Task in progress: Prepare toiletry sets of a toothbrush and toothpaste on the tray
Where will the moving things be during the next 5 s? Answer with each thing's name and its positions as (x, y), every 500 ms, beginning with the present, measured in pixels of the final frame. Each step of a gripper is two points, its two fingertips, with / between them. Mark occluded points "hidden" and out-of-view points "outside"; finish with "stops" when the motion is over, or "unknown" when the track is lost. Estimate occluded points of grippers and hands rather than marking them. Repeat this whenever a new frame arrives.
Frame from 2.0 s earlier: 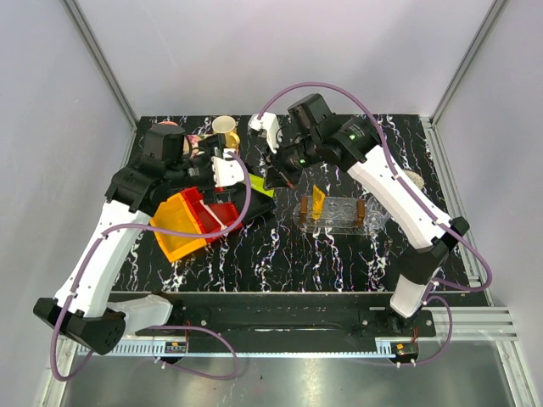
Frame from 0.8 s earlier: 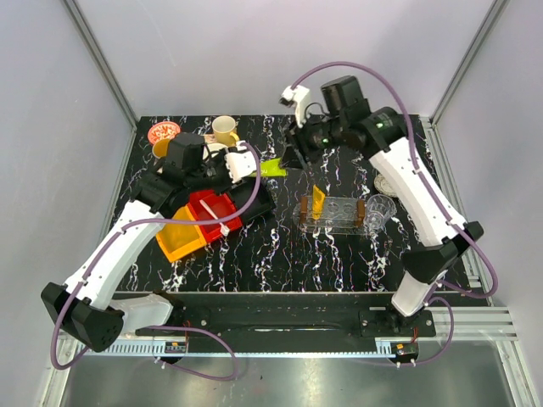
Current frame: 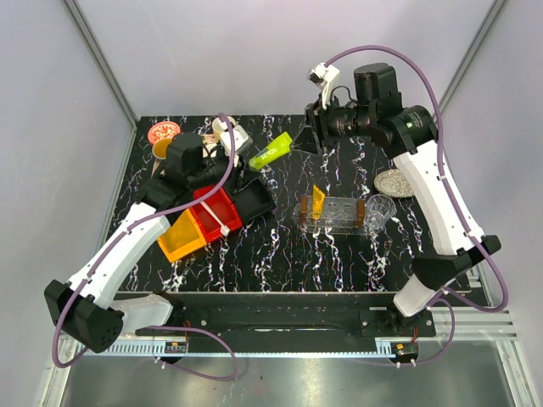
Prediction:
green toothpaste tube: (271, 151) (272, 150) (273, 151) (275, 153) (276, 153) (284, 154) (314, 151) (338, 161) (347, 183) (342, 192) (340, 196)
robot's left gripper: (256, 165)/(262, 172) (258, 163)/(264, 171) (259, 163)/(265, 171) (261, 164)/(266, 172) (261, 165)/(266, 173) (257, 158)/(272, 178) (252, 154)/(271, 179) (245, 157)/(264, 183) (242, 159)/(261, 185) stops
robot's right gripper: (291, 145)/(299, 137) (293, 139)/(302, 132) (285, 141)/(292, 136) (282, 147)/(288, 143) (283, 147)/(284, 147) (289, 148)/(289, 148) (322, 140)/(322, 140) (354, 159)/(354, 159) (353, 175)/(353, 175) (345, 181)/(345, 181) (343, 185)/(343, 185)

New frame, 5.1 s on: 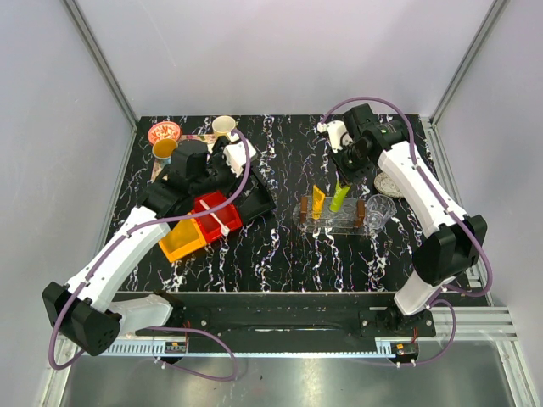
robot's right gripper: (343, 184)/(343, 184) (342, 184)/(342, 184) (342, 185)/(342, 185) (341, 185)/(341, 185) (341, 186)/(341, 186) (340, 188)/(340, 188) (339, 191)/(339, 191) (337, 192)/(337, 192) (336, 193)/(336, 193) stops

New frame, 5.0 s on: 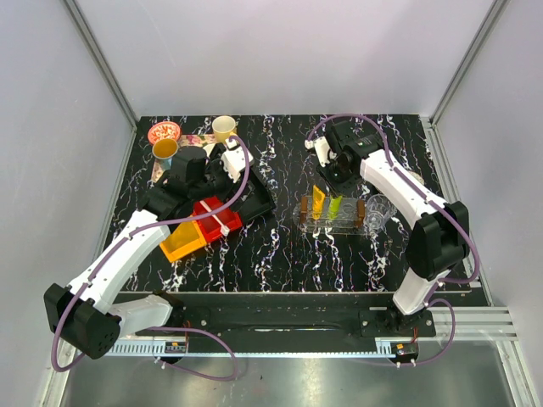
robot's left gripper: (234, 168)/(253, 193) (234, 168)/(253, 193) (219, 173)/(239, 196) (201, 187)/(213, 212) (208, 187)/(211, 210) (214, 197)/(213, 220) (215, 202)/(213, 224) (217, 200)/(216, 221) (217, 204)/(216, 222) (218, 207)/(217, 220) (218, 206)/(218, 214)
robot's right gripper: (334, 196)/(338, 193) (333, 193)/(341, 187) (339, 174)/(350, 166) (341, 174)/(352, 166) (341, 180)/(352, 172) (340, 182)/(350, 175) stops

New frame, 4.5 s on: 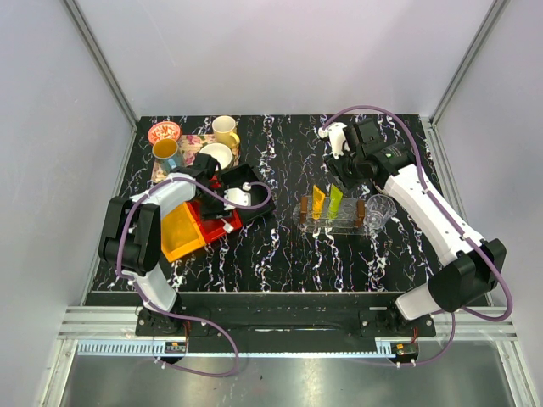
white toothbrush: (216, 215) (217, 215) (217, 215) (217, 215) (223, 215) (225, 214) (225, 201) hidden hidden (256, 156) (277, 163)
robot's left gripper: (218, 207)/(217, 220) (218, 206)/(218, 213) (219, 203)/(219, 217) (219, 207)/(219, 220) (220, 211)/(220, 217) (220, 211)/(220, 215) (219, 206)/(219, 208) (219, 191)/(219, 193) (232, 165)/(233, 167) (259, 159)/(260, 161) (283, 168)/(283, 170)
robot's right gripper: (339, 185)/(349, 178) (339, 185)/(349, 178) (339, 186)/(349, 179) (339, 186)/(349, 179) (339, 187)/(348, 180) (339, 187)/(348, 180) (338, 188)/(348, 181) (339, 187)/(348, 180) (329, 157)/(339, 149) (298, 156)/(305, 145) (287, 153)/(292, 142)

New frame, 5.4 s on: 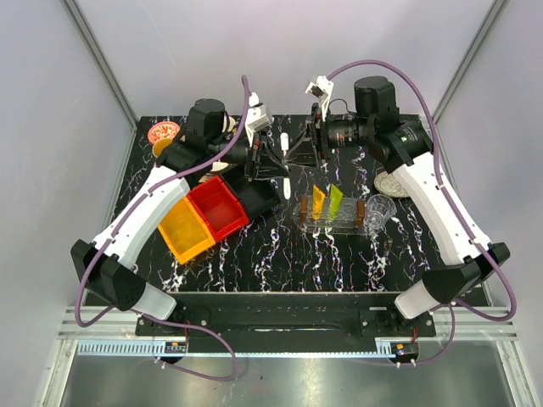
white toothbrush: (286, 165) (287, 167) (310, 163) (340, 158) (363, 161) (360, 175) (356, 180) (354, 185) (356, 186) stops
robot's left gripper: (291, 171)/(291, 173) (293, 172)/(293, 174) (290, 161)/(294, 181) (273, 159)/(281, 179) (258, 162)/(268, 180) (254, 164)/(264, 182) (253, 166)/(263, 183) stops
robot's right gripper: (282, 160)/(286, 151) (282, 156)/(283, 156) (297, 155)/(297, 155) (341, 148)/(341, 148) (366, 151)/(366, 151) (363, 166)/(363, 166) (358, 171)/(358, 171) (357, 175)/(357, 175) (359, 178)/(359, 178) stops

